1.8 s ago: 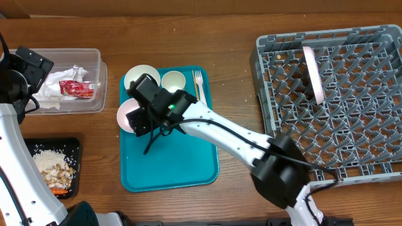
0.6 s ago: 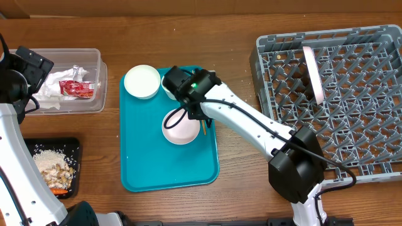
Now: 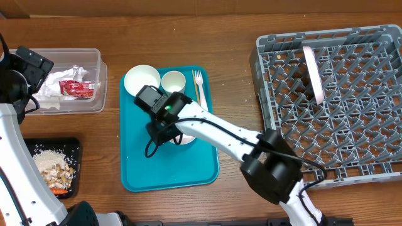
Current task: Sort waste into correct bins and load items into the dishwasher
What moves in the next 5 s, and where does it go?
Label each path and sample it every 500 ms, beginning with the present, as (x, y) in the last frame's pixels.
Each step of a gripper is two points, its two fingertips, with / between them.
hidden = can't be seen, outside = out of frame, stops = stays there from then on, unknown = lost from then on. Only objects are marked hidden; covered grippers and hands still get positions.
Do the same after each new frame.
pink bowl: (181, 127) (182, 128) (198, 109) (337, 38) (349, 35) (348, 47) (351, 60) (349, 66) stops
robot's right gripper: (157, 138)/(169, 132) (168, 138)/(170, 137) (185, 104)/(185, 104) (369, 28)/(369, 28) (352, 27)/(352, 27) (345, 39)/(345, 39) (375, 48)/(378, 58) outside/(358, 8) (150, 69)/(171, 61) (132, 94)/(148, 82) (133, 98)/(145, 84)

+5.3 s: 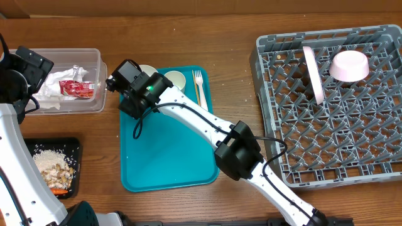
white bowl: (142, 82) (142, 82) hidden hidden hidden hidden (289, 11) (398, 24) (371, 48) (352, 66) (346, 83)
robot's right gripper: (128, 109)/(139, 94) (134, 109)/(143, 96) (139, 131)/(146, 121) (139, 138)/(144, 131) (140, 132)/(140, 132) (128, 110)/(128, 110) (276, 6)/(276, 6) outside (368, 41)/(368, 41) (354, 53)/(354, 53) (355, 68)/(355, 68)

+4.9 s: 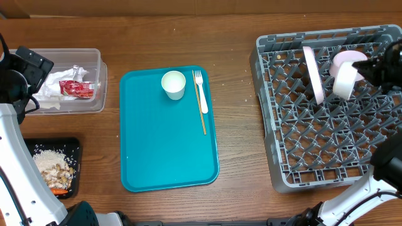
white bowl: (345, 80) (351, 96) (357, 113) (360, 116) (361, 116) (361, 116) (363, 118) (362, 124) (365, 90) (340, 82) (336, 87)
pink plate: (313, 75) (313, 75) (313, 75) (313, 75) (313, 75) (313, 75) (313, 75) (313, 75) (313, 75) (313, 75) (302, 80)
robot's right gripper: (353, 65)/(353, 65) (356, 75)/(356, 78) (383, 91)/(384, 93) (399, 91)/outside (354, 92)/(366, 104) (339, 109)/(353, 118) (341, 113)/(349, 117) (346, 111)/(347, 111) (348, 75)/(349, 75) (338, 69)/(338, 69) (328, 76)/(328, 76)

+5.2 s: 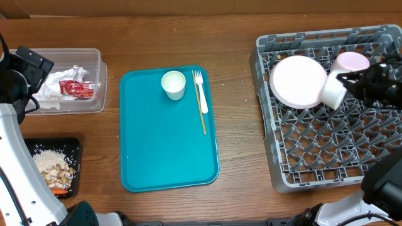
pink bowl: (351, 67) (350, 69) (350, 70) (350, 72) (348, 75) (348, 75) hidden (348, 75) (354, 79) (357, 81) (359, 82)
white bowl: (335, 89) (334, 91) (334, 95) (344, 102) (360, 120) (358, 122) (358, 122) (358, 122) (356, 125) (355, 126) (353, 127)
pink plate: (298, 82) (298, 82) (299, 83) (301, 88) (304, 98) (304, 98) (304, 98) (304, 98) (305, 94) (306, 92) (307, 89)
grey dish rack: (337, 107) (337, 107) (337, 107) (340, 110) (344, 114) stops
robot's right gripper: (337, 77)/(337, 77) (340, 80)/(340, 80) (337, 84)/(337, 84) (360, 91)/(360, 93) (382, 104)/(392, 122) (329, 68)/(356, 88) (290, 98)/(316, 106) (270, 121)/(292, 125) (273, 115)/(278, 116) (271, 101)/(275, 102) (248, 75)/(267, 80)

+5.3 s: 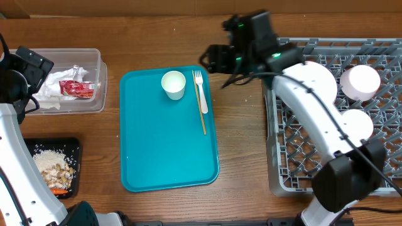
white cup: (173, 85) (173, 85) (173, 85) (173, 85) (176, 92) (184, 109) (191, 126) (189, 132) stops
robot's right gripper: (200, 60)/(218, 62) (178, 78)/(194, 80) (179, 82)/(193, 83) (180, 84)/(192, 85) (179, 89)/(189, 90) (189, 99)/(190, 99) (205, 128)/(206, 128) (194, 137)/(212, 134) (174, 121)/(192, 115) (168, 123)/(185, 115) (181, 122)/(198, 116)

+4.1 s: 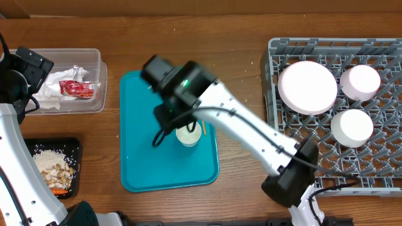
white cup: (188, 133) (188, 133) (188, 133) (188, 133) (188, 133) (188, 133) (185, 134) (183, 134) (190, 125) (181, 83) (181, 64)
robot's left gripper: (23, 103)/(43, 67) (23, 103)/(43, 67) (23, 103)/(43, 67) (29, 104)/(49, 67) (123, 114)/(155, 99) (162, 139)/(190, 133) (165, 145)/(181, 142) (172, 140)/(174, 140) (176, 134)/(176, 134) (176, 88)/(176, 88) (177, 67)/(177, 67)
robot's right gripper: (166, 128)/(183, 120) (170, 121)/(185, 115) (197, 104)/(219, 100) (310, 48)/(341, 67) (321, 48)/(351, 68) (321, 48)/(351, 68) (321, 48)/(351, 68) (321, 48)/(351, 69) (321, 48)/(351, 68) (320, 30)/(348, 52) (265, 19)/(264, 40)

